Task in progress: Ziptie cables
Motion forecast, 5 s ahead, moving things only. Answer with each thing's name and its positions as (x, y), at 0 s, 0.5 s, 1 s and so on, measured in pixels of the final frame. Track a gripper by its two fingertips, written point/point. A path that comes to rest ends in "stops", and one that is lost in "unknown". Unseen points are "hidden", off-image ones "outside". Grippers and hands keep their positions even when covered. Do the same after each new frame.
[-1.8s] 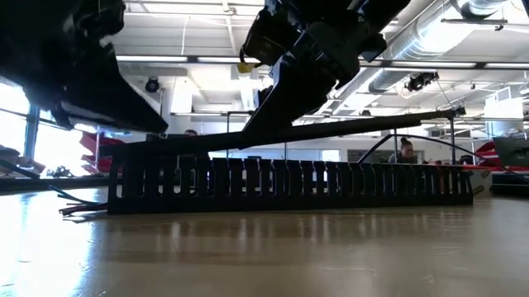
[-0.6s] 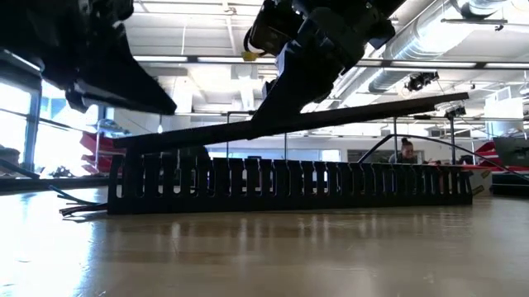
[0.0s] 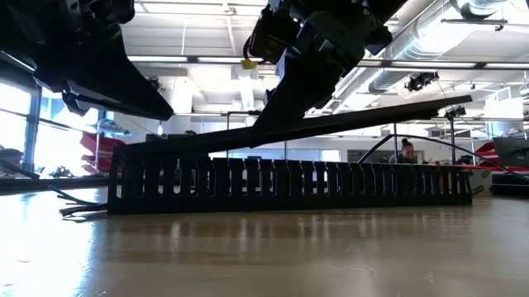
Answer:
black slotted cable duct: (289, 185) (288, 185) (286, 186) (288, 186) (293, 186) (298, 186) (297, 186) (295, 186) (285, 187) (260, 188) (243, 188)
long black duct cover: (291, 130) (287, 128) (287, 129) (289, 132) (297, 144) (300, 156) (300, 158) (298, 160) (289, 161) (267, 159) (251, 158)
black zip tie: (433, 139) (433, 139) (433, 139) (435, 139) (435, 146) (437, 162) (441, 179) (447, 196) (449, 206) (445, 206) (442, 205)
bundle of coloured cables: (260, 196) (260, 196) (258, 196) (260, 196) (265, 196) (269, 196) (269, 196) (267, 197) (256, 198) (231, 200) (217, 200)
robot's left gripper: (171, 113)/(171, 113) (168, 115)/(168, 115) (165, 119)/(165, 119) (168, 145)/(168, 145) (162, 155)/(162, 155) (197, 128)/(197, 128) (232, 159)/(232, 159) (222, 179)/(222, 179) (221, 178)/(221, 178) (212, 166)/(212, 166) (218, 113)/(218, 113)
robot's right gripper: (256, 133)/(249, 143) (254, 128)/(246, 139) (257, 129)/(248, 140) (260, 132)/(250, 143) (270, 146)/(259, 151) (273, 162)/(262, 164) (275, 164)/(262, 165) (276, 169)/(262, 168) (278, 154)/(260, 151) (386, 95)/(352, 93) (483, 185)/(452, 182)

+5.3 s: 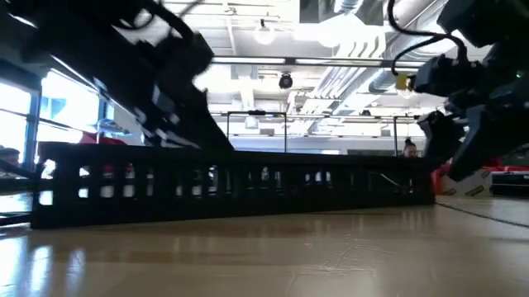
black slotted cable duct: (231, 189) (205, 191) (198, 192) (191, 193) (185, 195) (179, 197) (170, 200) (171, 200) (177, 195) stops
long black duct cover: (240, 158) (212, 156) (205, 154) (199, 149) (192, 142) (186, 134) (178, 133) (178, 131) (184, 143) (185, 141) (181, 144)
black zip tie: (438, 204) (417, 219) (414, 217) (416, 203) (414, 187) (408, 175) (420, 177) (422, 173) (409, 206) (411, 197) (403, 211)
bundle of coloured cables: (212, 200) (200, 200) (194, 202) (188, 203) (182, 206) (176, 209) (168, 211) (169, 210) (174, 204) stops
robot's left gripper: (236, 156)/(236, 156) (265, 194)/(265, 194) (270, 192)/(270, 192) (286, 191)/(286, 191) (300, 182)/(300, 182) (299, 120)/(299, 120) (324, 81)/(328, 79) (348, 126)/(377, 122) (325, 149)/(354, 152) (331, 130)/(363, 129) (343, 117)/(376, 113)
robot's right gripper: (449, 178)/(422, 175) (436, 157)/(407, 160) (428, 176)/(401, 174) (397, 168)/(384, 167) (377, 157)/(374, 157) (376, 155)/(375, 155) (375, 168)/(374, 168) (374, 166)/(373, 165) (381, 166)/(380, 165) (385, 165)/(384, 165) (378, 163)/(373, 160)

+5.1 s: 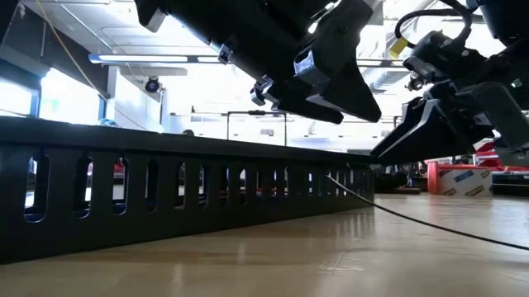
black slotted cable duct: (175, 196) (171, 196) (167, 196) (169, 193) (169, 192) (169, 194) (170, 196) (175, 184) (179, 171) (190, 177) (187, 185)
long black duct cover: (179, 144) (175, 145) (172, 148) (178, 149) (179, 149) (176, 148) (177, 139) (177, 126) (178, 113) (184, 143) (184, 154)
black zip tie: (401, 214) (397, 217) (395, 225) (399, 233) (394, 232) (382, 225) (395, 210) (353, 169) (310, 129) (324, 217) (280, 242)
bundle of coloured cables: (172, 205) (169, 205) (164, 205) (166, 201) (167, 200) (166, 201) (168, 204) (172, 193) (177, 182) (188, 181) (187, 191)
robot's left gripper: (343, 117)/(377, 113) (325, 145)/(355, 148) (312, 167)/(342, 168) (316, 171)/(345, 172) (325, 129)/(353, 123) (221, 168)/(234, 174) (264, 202)/(275, 202) (274, 198)/(286, 198) (277, 186)/(288, 187) (265, 99)/(272, 95) (256, 79)/(259, 77)
robot's right gripper: (377, 162)/(371, 156) (369, 161)/(364, 156) (370, 159)/(363, 156) (377, 159)/(353, 145) (375, 164)/(327, 140) (352, 173)/(311, 144) (332, 171)/(301, 146) (335, 176)/(315, 161) (333, 151)/(331, 149) (326, 158)/(325, 155) (333, 164)/(311, 126)

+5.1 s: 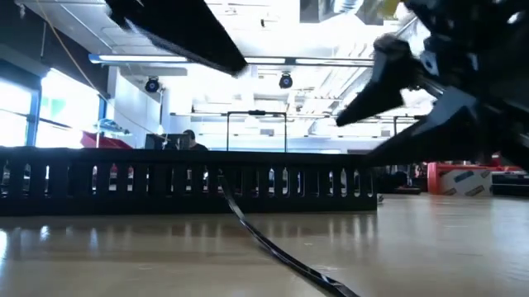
black slotted cable duct: (187, 187) (183, 187) (179, 183) (174, 178) (169, 173) (170, 174) (171, 176) (171, 176) (170, 176) (171, 181) (174, 188)
long black duct cover: (184, 157) (182, 157) (178, 150) (174, 142) (169, 134) (171, 135) (173, 136) (174, 135) (172, 133) (174, 141) (179, 154)
black zip tie: (271, 247) (238, 246) (190, 232) (138, 216) (87, 199) (89, 204) (91, 209) (96, 207) (131, 136) (135, 144) (101, 235)
bundle of coloured cables: (187, 193) (185, 193) (181, 190) (176, 187) (172, 183) (172, 183) (172, 183) (172, 183) (171, 183) (172, 187) (174, 194)
robot's left gripper: (241, 69)/(245, 66) (167, 130)/(169, 133) (248, 111)/(253, 114) (263, 156)/(273, 160) (266, 166)/(277, 173) (271, 190)/(283, 203) (273, 198)/(280, 205) (282, 197)/(290, 201) (285, 179)/(289, 184) (284, 170)/(290, 177) (277, 189)/(287, 194)
robot's right gripper: (354, 160)/(329, 123) (390, 198)/(357, 186) (337, 221)/(316, 204) (314, 190)/(304, 172) (316, 187)/(303, 167) (338, 206)/(314, 177) (338, 207)/(314, 177) (336, 205)/(314, 176) (329, 210)/(313, 190) (313, 206)/(312, 205) (319, 217)/(311, 205)

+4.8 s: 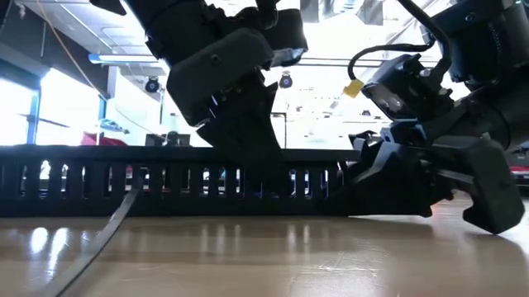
black slotted cable duct: (174, 188) (174, 188) (174, 188) (173, 186) (171, 183) (167, 180) (166, 172) (174, 160) (174, 160) (175, 155) (174, 162)
long black duct cover: (179, 154) (179, 154) (177, 149) (174, 144) (169, 140) (170, 138) (170, 130) (176, 119) stops
black zip tie: (103, 235) (98, 234) (121, 223) (116, 203) (68, 168) (64, 180) (68, 203) (51, 186) (51, 185) (46, 188) (43, 150)
bundle of coloured cables: (174, 194) (174, 194) (174, 194) (173, 193) (171, 191) (167, 187) (166, 179) (172, 168) (172, 168) (173, 163) (172, 170)
robot's left gripper: (278, 183)/(288, 192) (277, 197)/(289, 196) (279, 195)/(292, 194) (274, 167)/(287, 166) (263, 169)/(276, 170) (265, 166)/(277, 167) (265, 160)/(275, 162) (273, 146)/(280, 149) (273, 145)/(280, 148) (272, 140)/(279, 143) (270, 137)/(280, 141)
robot's right gripper: (318, 215)/(313, 209) (321, 219)/(313, 208) (319, 217)/(318, 216) (321, 222)/(321, 222) (321, 223)/(321, 223) (325, 222)/(314, 208) (348, 188)/(332, 179) (354, 176)/(328, 175) (327, 164)/(296, 164) (293, 168)/(283, 163) (297, 182)/(288, 176)

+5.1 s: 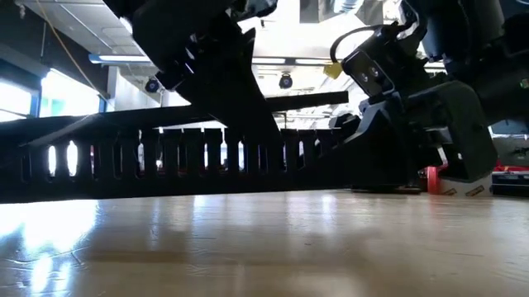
black slotted cable duct: (174, 164) (175, 169) (176, 174) (178, 181) (182, 188) (184, 190) stops
long black duct cover: (174, 116) (177, 125) (179, 134) (182, 141) (184, 145) (189, 145) (192, 149) stops
black zip tie: (43, 140) (52, 167) (62, 193) (67, 207) (69, 213) (65, 189) (73, 211) (79, 231) (78, 232) (77, 230) (82, 235)
bundle of coloured cables: (172, 172) (173, 176) (174, 181) (177, 187) (180, 195) (183, 197) stops
robot's left gripper: (266, 144)/(275, 148) (263, 168)/(276, 176) (263, 162)/(277, 171) (260, 190)/(276, 205) (259, 203)/(276, 218) (263, 205)/(283, 218) (273, 202)/(294, 216) (269, 183)/(293, 174) (245, 166)/(253, 170) (228, 153)/(234, 160) (210, 170)/(216, 179)
robot's right gripper: (298, 184)/(288, 177) (305, 194)/(292, 184) (308, 193)/(293, 183) (318, 210)/(300, 195) (324, 213)/(304, 196) (328, 218)/(307, 199) (328, 220)/(308, 201) (328, 222)/(308, 202) (328, 224)/(308, 204) (328, 222)/(308, 203) (326, 220)/(307, 201)

